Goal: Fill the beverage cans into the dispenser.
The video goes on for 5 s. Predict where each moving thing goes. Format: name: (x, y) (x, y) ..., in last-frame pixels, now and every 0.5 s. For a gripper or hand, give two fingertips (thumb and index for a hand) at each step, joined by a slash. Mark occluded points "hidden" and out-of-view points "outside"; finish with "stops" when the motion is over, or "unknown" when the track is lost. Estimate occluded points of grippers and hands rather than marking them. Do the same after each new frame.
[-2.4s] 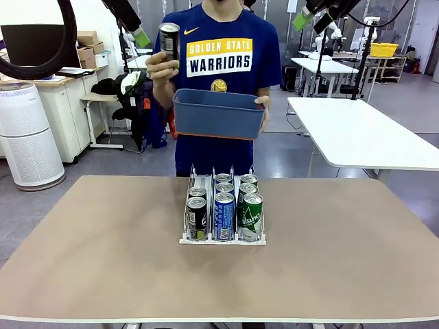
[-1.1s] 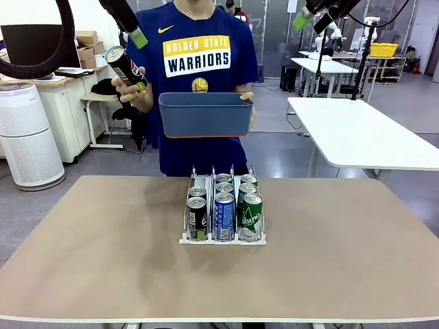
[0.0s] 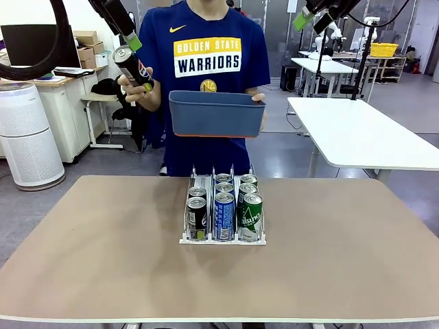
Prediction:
hand on the right: (252, 98)/(263, 116) (257, 101)/(269, 118) stops
robot's left gripper: (136, 49)/(121, 34) (136, 49)/(121, 34) (130, 54)/(113, 40) (133, 61)/(115, 48) (135, 70)/(118, 57) (138, 71)/(122, 58) (139, 70)/(122, 58) (137, 70)/(131, 66) (136, 70)/(131, 66) (138, 72)/(128, 64) (138, 72)/(128, 65)

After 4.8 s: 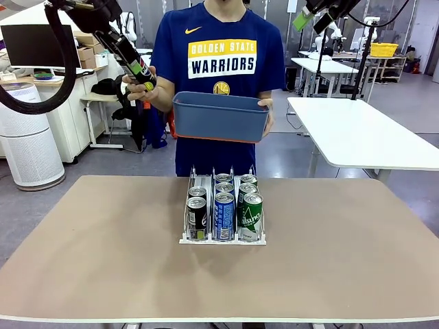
black Pepsi can: (136, 70) (136, 71) (136, 71) (136, 71) (137, 71) (137, 71) (137, 73) (150, 87) (171, 106) (165, 100) (176, 141)
blue plastic bin: (220, 117) (219, 116) (214, 115) (210, 114) (208, 113) (209, 113) (212, 114) (216, 114) (218, 114) (222, 115) (222, 116)
hand on the left: (152, 68)/(130, 80) (152, 69)/(130, 80) (152, 69)/(130, 81) (152, 69)/(130, 82) (154, 69)/(127, 90) (162, 76)/(135, 106) (171, 91)/(164, 112) (176, 93)/(169, 113) (180, 93)/(173, 113) (183, 94)/(176, 114) (184, 95)/(176, 114)
hand on the right: (258, 103)/(270, 120) (256, 102)/(268, 120) (252, 100)/(263, 118) (248, 99)/(260, 116) (244, 98)/(256, 115) (245, 98)/(256, 115) (249, 99)/(260, 116) (253, 99)/(263, 117) (255, 99)/(265, 117) stops
robot's left gripper: (138, 72)/(127, 64) (138, 72)/(128, 65) (138, 73)/(128, 66) (138, 73)/(128, 66) (138, 73)/(128, 66) (138, 73)/(128, 66) (138, 74)/(128, 67) (155, 87)/(140, 79) (178, 106)/(162, 98) (172, 103)/(157, 94) (185, 141)/(166, 131)

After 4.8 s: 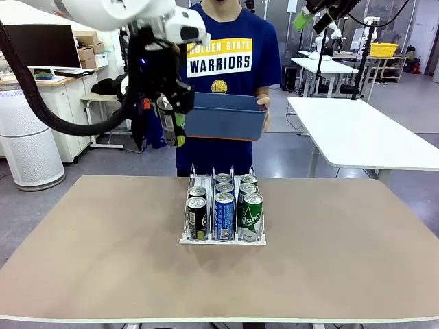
black Pepsi can: (171, 121) (184, 171) (197, 209) (193, 221) (193, 222) (193, 219) (192, 214) (194, 211) (195, 209) (196, 210) (196, 214)
robot's left gripper: (179, 121)/(161, 113) (195, 173)/(174, 162) (209, 211)/(187, 203) (203, 221)/(182, 216) (202, 223)/(181, 218) (202, 218)/(181, 215) (199, 211)/(179, 209) (203, 208)/(184, 207) (203, 205)/(184, 203) (204, 205)/(185, 202) (204, 210)/(186, 207)

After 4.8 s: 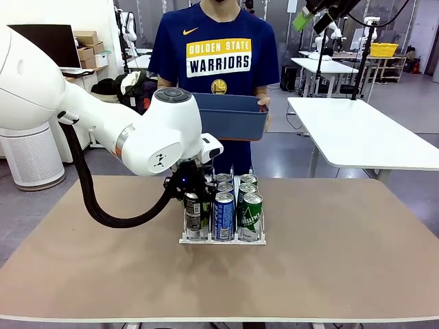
robot's left gripper: (204, 209)/(186, 206) (205, 214)/(186, 211) (211, 217)/(182, 212) (208, 206)/(176, 203) (207, 207)/(176, 204) (211, 201)/(180, 197) (163, 158)/(138, 154) (125, 77)/(105, 72) (124, 23)/(106, 19) stops

